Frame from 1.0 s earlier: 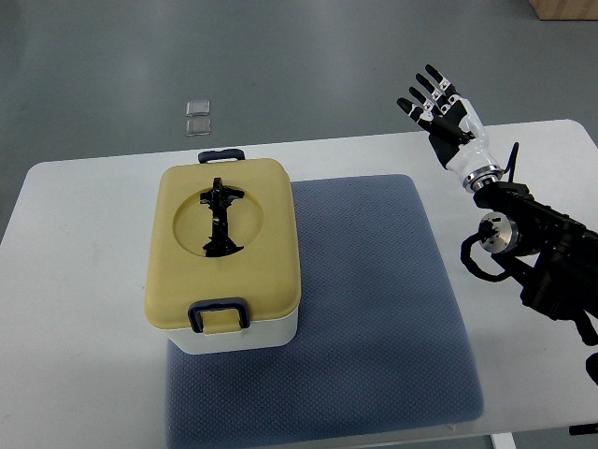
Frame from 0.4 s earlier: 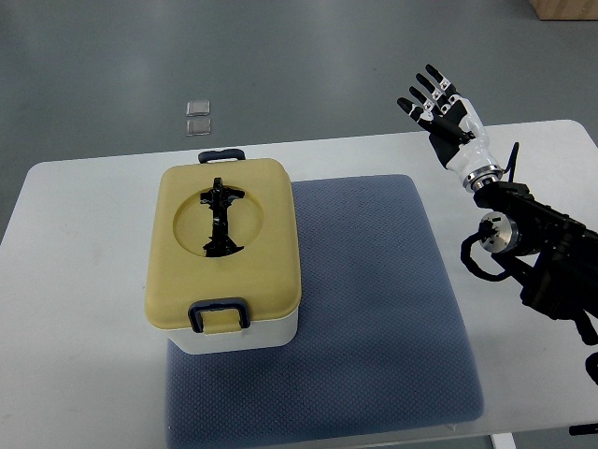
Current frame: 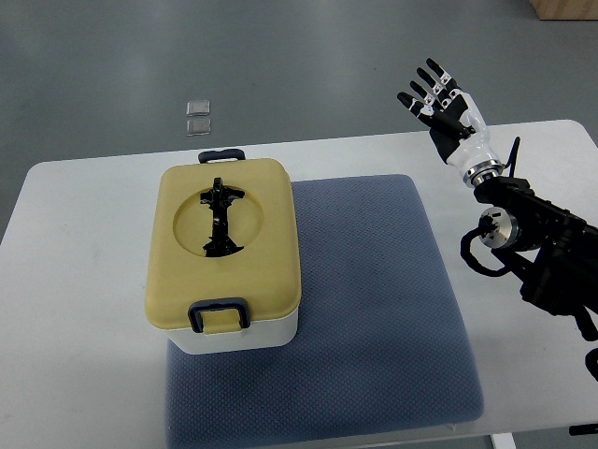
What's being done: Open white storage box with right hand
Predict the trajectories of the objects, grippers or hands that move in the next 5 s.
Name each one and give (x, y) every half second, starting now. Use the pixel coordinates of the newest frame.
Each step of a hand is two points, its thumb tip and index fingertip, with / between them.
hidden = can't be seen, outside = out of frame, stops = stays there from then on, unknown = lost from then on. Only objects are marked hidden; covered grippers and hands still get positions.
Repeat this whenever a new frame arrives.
yellow box lid with black handle: (223, 241) (223, 241) (223, 241) (223, 241) (223, 242) (223, 242) (223, 243) (229, 227) (236, 206) (262, 165) (331, 157)
white and black robot hand: (420, 116)/(399, 95) (414, 109)/(392, 88) (325, 75)/(336, 38) (253, 166)/(177, 115) (230, 217)/(131, 211) (230, 216)/(163, 219) (231, 215)/(195, 227) (236, 196)/(205, 209) (242, 173)/(211, 184) (269, 128)/(239, 135) (345, 124)/(318, 128)

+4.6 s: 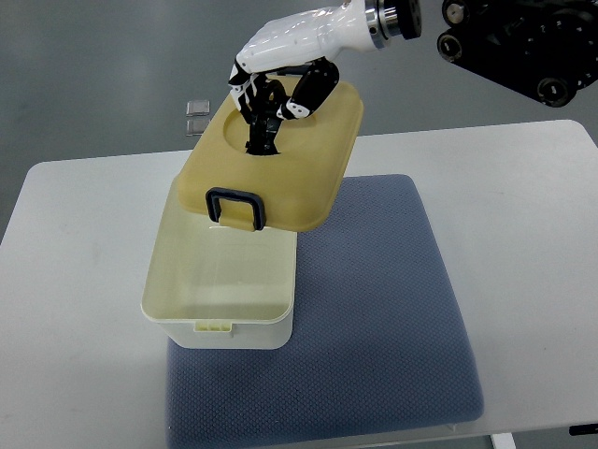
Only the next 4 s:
yellow box lid with black handle: (272, 152) (338, 157) (397, 166) (398, 195) (376, 230) (370, 238) stops
white and black robot hand: (280, 114)/(251, 120) (353, 125)/(327, 129) (418, 138)/(394, 140) (417, 169)/(392, 170) (389, 205)/(363, 198) (379, 216)/(336, 160) (370, 123)/(377, 78) (395, 123)/(385, 94) (413, 123)/(392, 105)

